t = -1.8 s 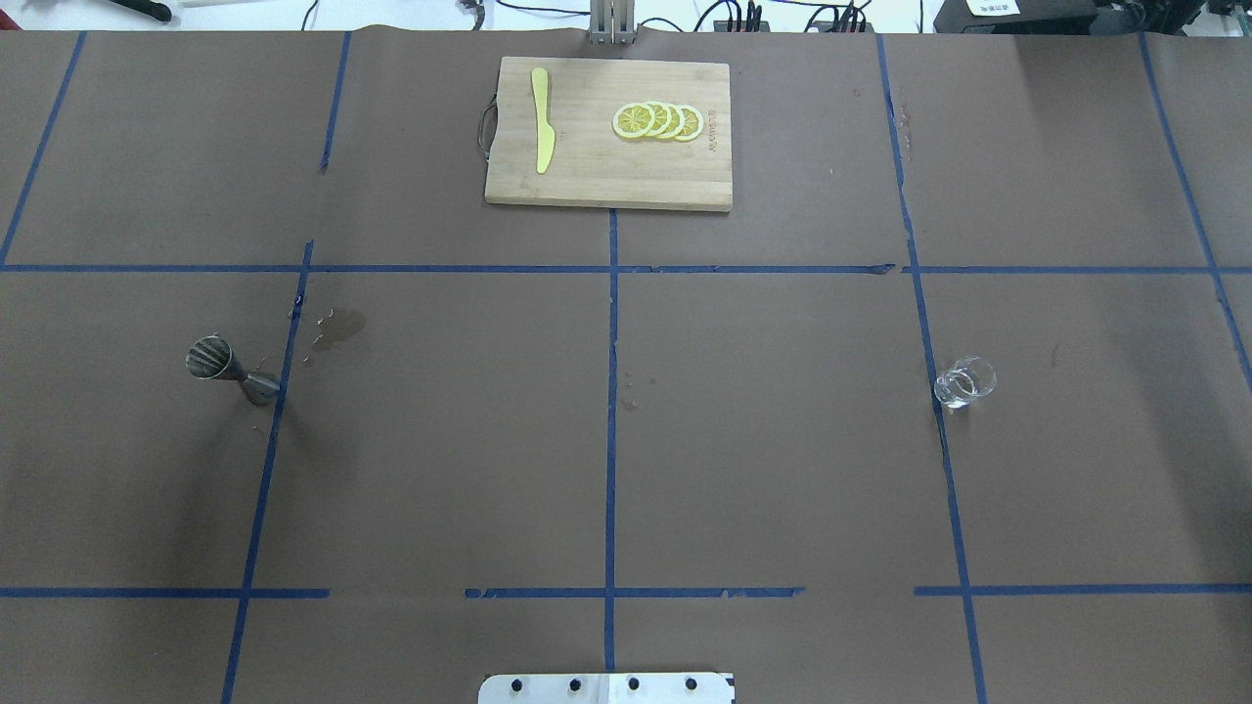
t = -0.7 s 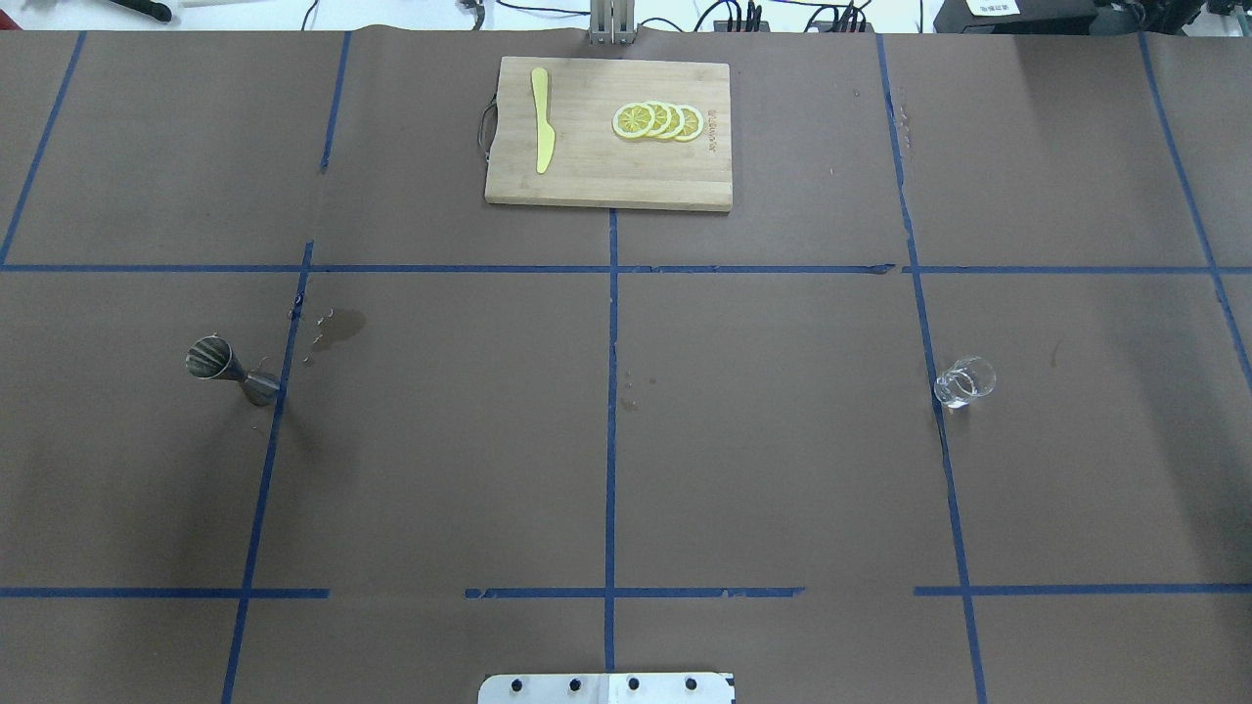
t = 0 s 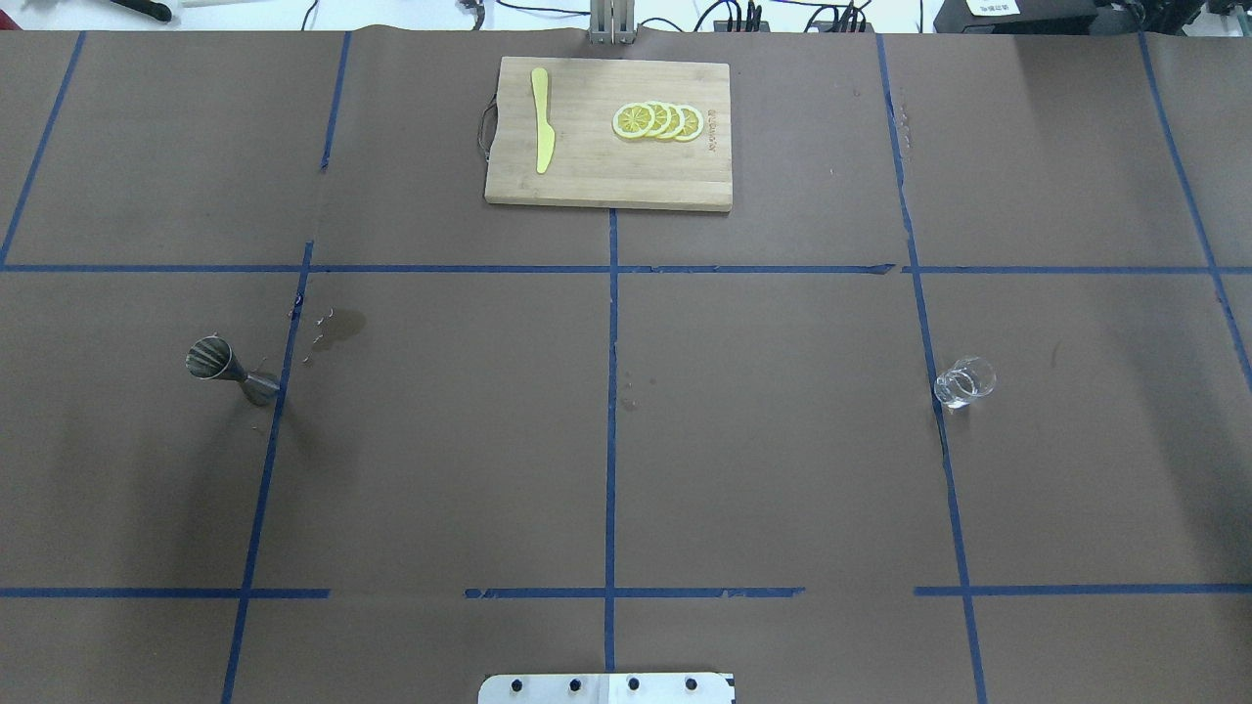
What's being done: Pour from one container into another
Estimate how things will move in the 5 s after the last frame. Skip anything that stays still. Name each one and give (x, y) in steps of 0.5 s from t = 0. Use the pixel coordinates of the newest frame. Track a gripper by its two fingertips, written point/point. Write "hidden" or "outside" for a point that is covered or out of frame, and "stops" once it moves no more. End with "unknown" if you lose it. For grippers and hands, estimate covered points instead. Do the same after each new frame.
robot's left gripper: outside outside (61, 256)/(130, 262) (125, 282)/(201, 286) (158, 319)/(237, 318) (151, 346)/(234, 342) (148, 364)/(228, 360) (171, 373)/(250, 370) (197, 380)/(274, 377) stops

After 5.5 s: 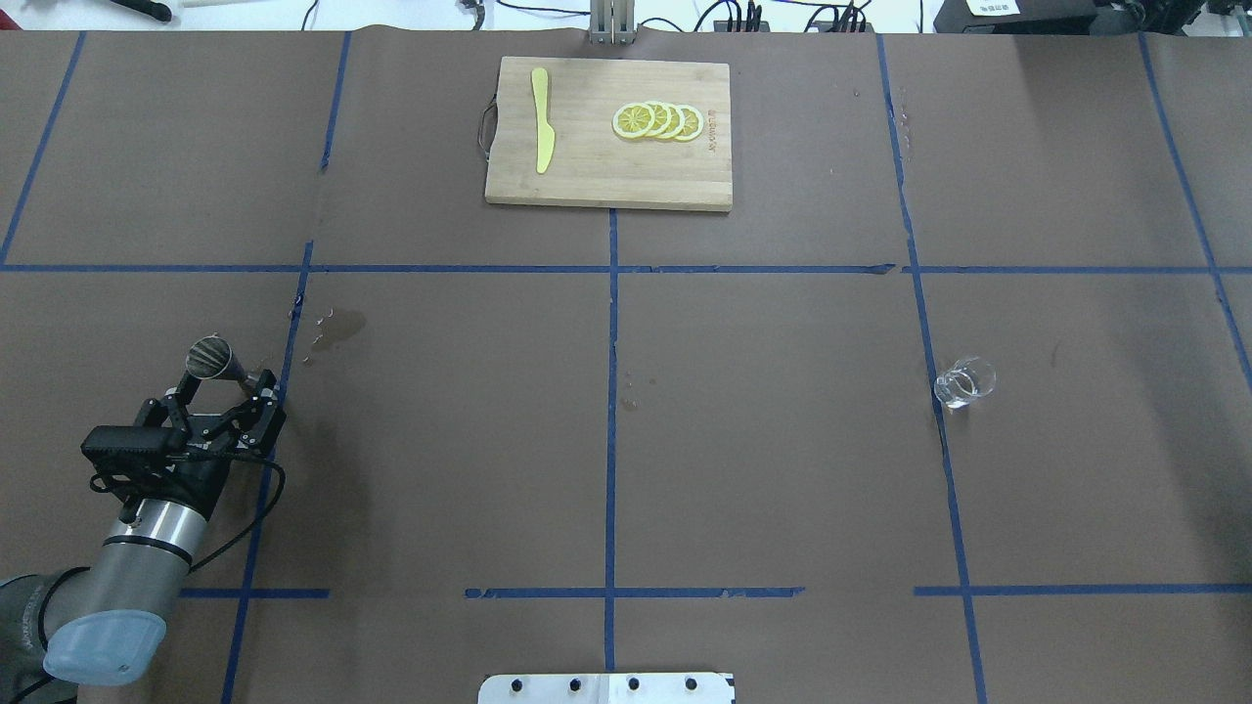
steel jigger: (233, 372) (233, 372) (233, 372) (233, 372) (233, 371) (241, 362) (250, 353) (263, 346) (298, 345) (333, 343) (365, 341)
robot's left gripper: (198, 373)/(268, 375) (199, 366)/(269, 366) (210, 364)/(273, 364) (215, 362)/(269, 363) (240, 358)/(263, 358) (245, 353)/(261, 353) (248, 336)/(265, 337) (270, 334)/(287, 336) (296, 330)/(313, 333) (345, 323)/(362, 326) (375, 333)/(392, 336)
robot's right gripper: outside outside outside outside outside outside outside outside (1208, 307)/outside (1121, 330)/(1172, 318) (1047, 371)/(1103, 359)

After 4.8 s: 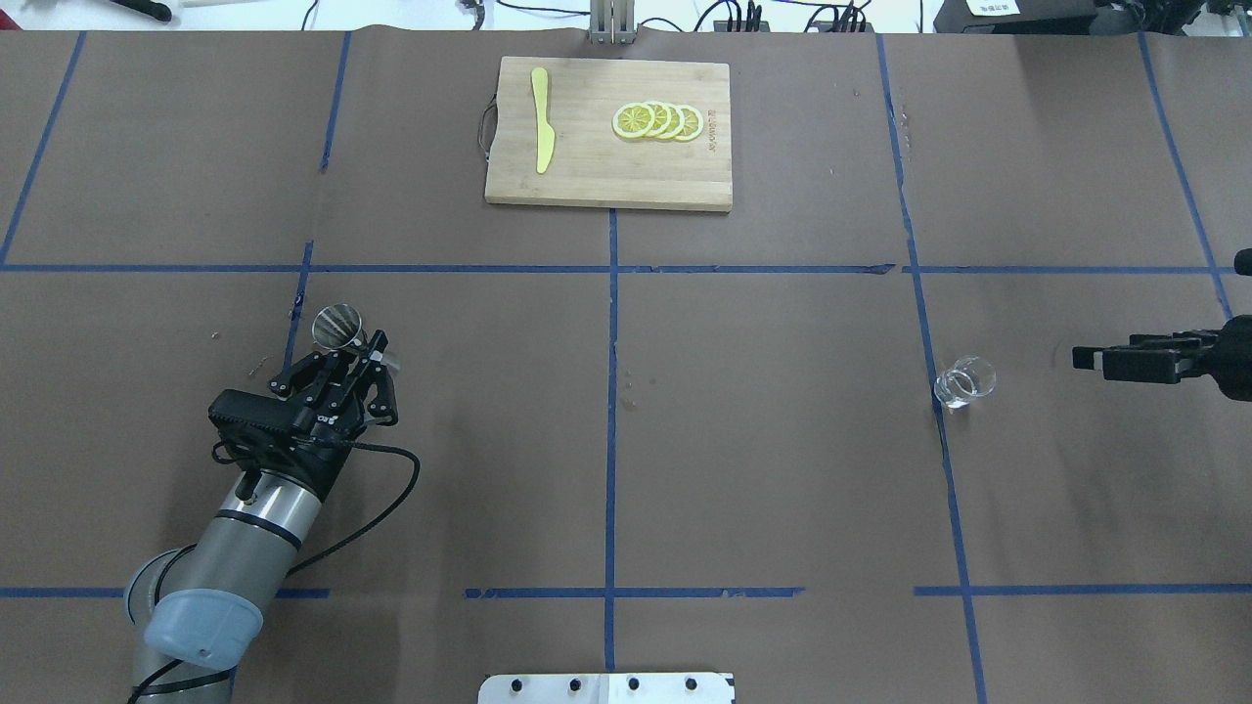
steel jigger: (356, 342) (381, 339) (392, 338) (392, 337) stops
robot's left gripper: (366, 331)/(382, 334) (394, 329)/(411, 334) (401, 326)/(417, 331) stops
robot's right gripper: (1075, 354)/(1128, 342) (990, 401)/(1052, 390) (954, 436)/(1028, 419) (922, 424)/(995, 415) (930, 396)/(1001, 393) (926, 382)/(995, 380) (926, 382)/(995, 381) (921, 383)/(985, 381) (932, 379)/(971, 377) (935, 374)/(973, 372) (924, 363)/(963, 360)

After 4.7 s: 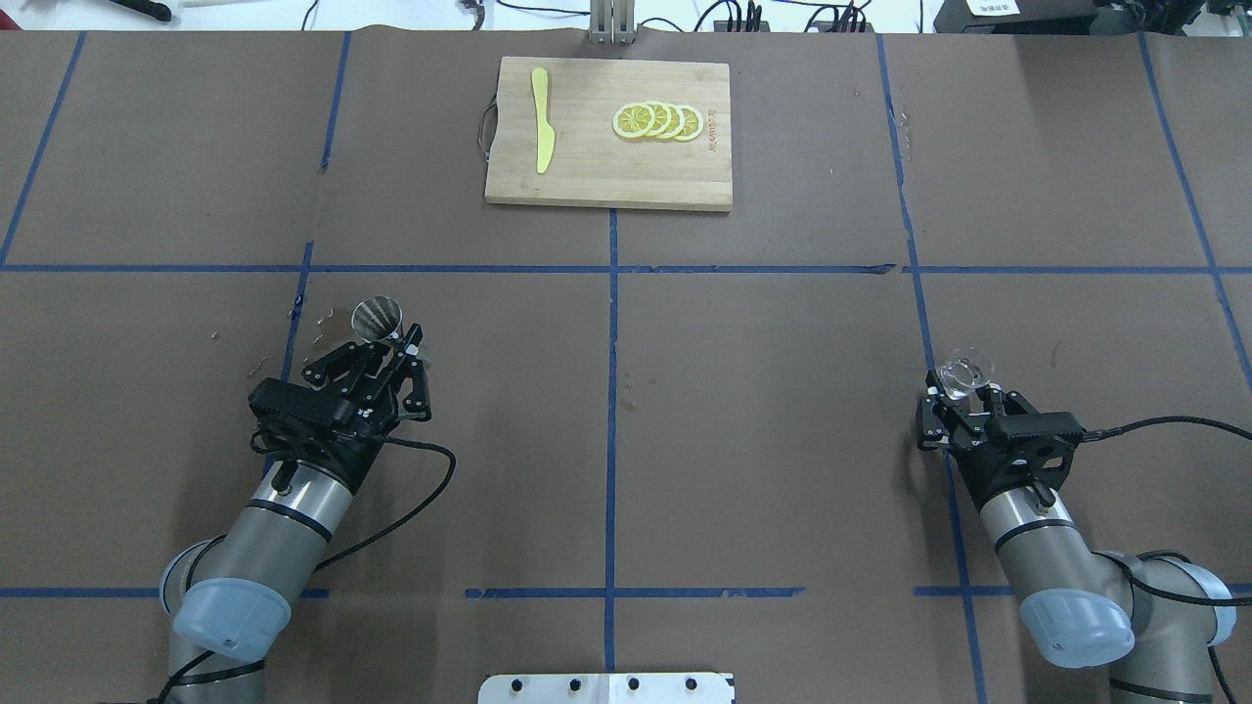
steel jigger: (393, 336) (407, 340) (472, 358) (506, 372) (538, 399) (556, 414) (556, 412) (560, 407) (586, 396) (607, 384) (621, 379)
small clear glass cup: (963, 375) (952, 363) (926, 366) (839, 402) (755, 425) (706, 434) (697, 429) (695, 421) (699, 404) (699, 386) (689, 364)
robot's left gripper: (402, 323)/(419, 328) (419, 329)/(435, 334) (479, 349)/(495, 356) (519, 363)/(534, 372) (545, 395)/(559, 405) (573, 412)/(587, 423) (570, 409)/(585, 420) (566, 398)/(580, 409) (594, 383)/(609, 395) (616, 370)/(630, 382) (632, 367)/(645, 380)
robot's right gripper: (931, 371)/(970, 369) (918, 356)/(958, 353) (889, 360)/(930, 355) (807, 399)/(849, 389) (717, 437)/(761, 421) (662, 436)/(708, 417) (658, 433)/(705, 414) (659, 428)/(706, 408) (666, 406)/(714, 387) (671, 387)/(718, 367) (666, 373)/(713, 351)

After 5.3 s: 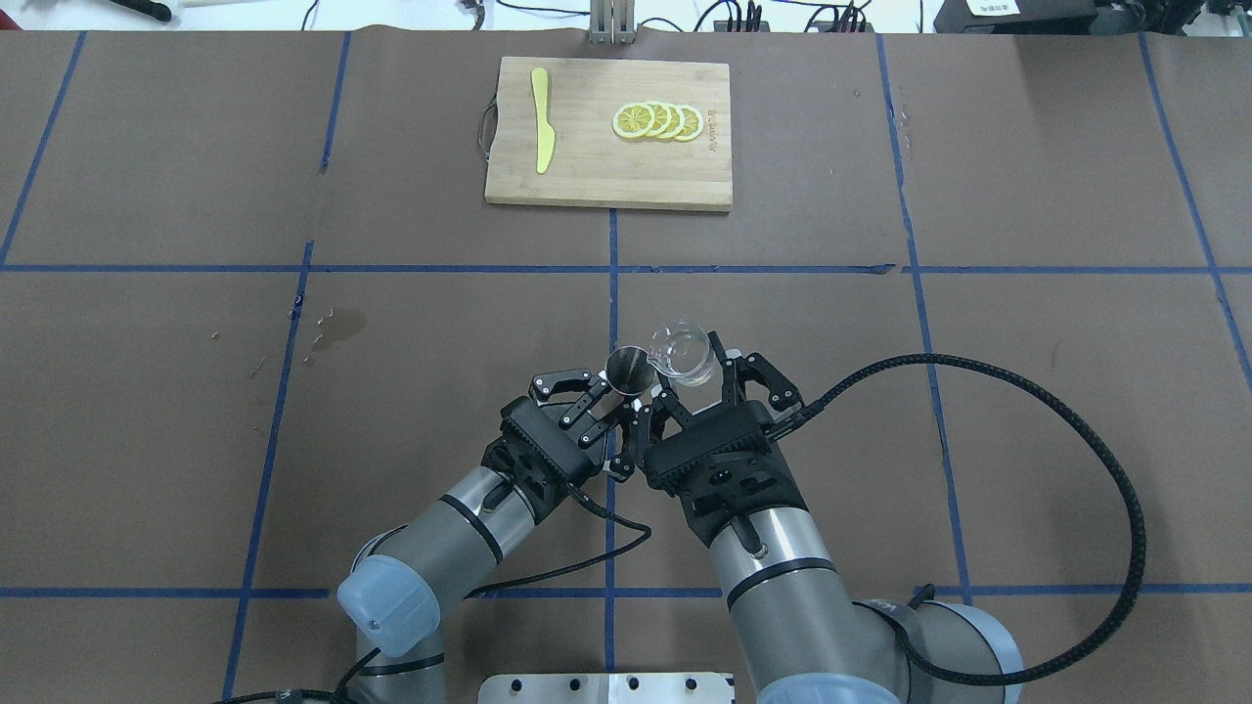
small clear glass cup: (681, 352) (677, 337) (677, 339) (673, 342) (669, 342) (669, 340) (667, 334) (668, 330) stops
robot's right gripper: (661, 359)/(708, 336) (661, 340)/(706, 314) (673, 349)/(716, 321) (664, 352)/(704, 321) (668, 353)/(705, 320) (680, 353)/(712, 317) (677, 346)/(706, 309) (676, 338)/(703, 299) (682, 335)/(706, 295) stops

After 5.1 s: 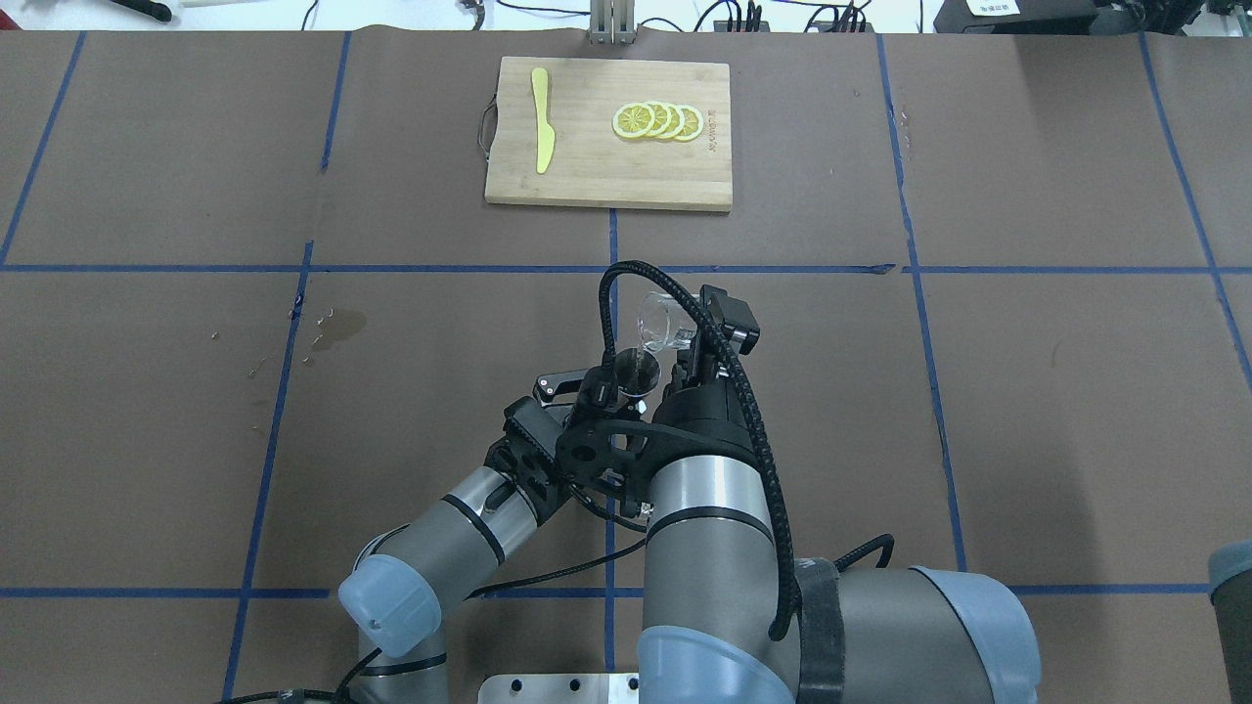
steel jigger: (632, 381) (632, 381) hidden hidden (479, 317) (379, 309) (246, 300) (176, 310) (106, 320) (91, 326) (92, 330)
small clear glass cup: (671, 323) (671, 319) (663, 307) (678, 291) (728, 271) (762, 259) (788, 250) stops
robot's left gripper: (640, 371)/(653, 384) (639, 371)/(652, 384) (640, 367)/(653, 380) (626, 339)/(639, 352) (533, 303)/(548, 317) (403, 278)/(418, 290) (258, 283)/(274, 294) (130, 323)/(146, 333) (108, 306)/(125, 314) (101, 303)/(119, 310) (110, 333)/(125, 339)
robot's right gripper: (689, 330)/(709, 288) (686, 328)/(709, 288) (660, 317)/(698, 282) (657, 305)/(707, 279) (712, 291)/(765, 268) (757, 279)/(809, 258) (767, 275)/(819, 255) stops

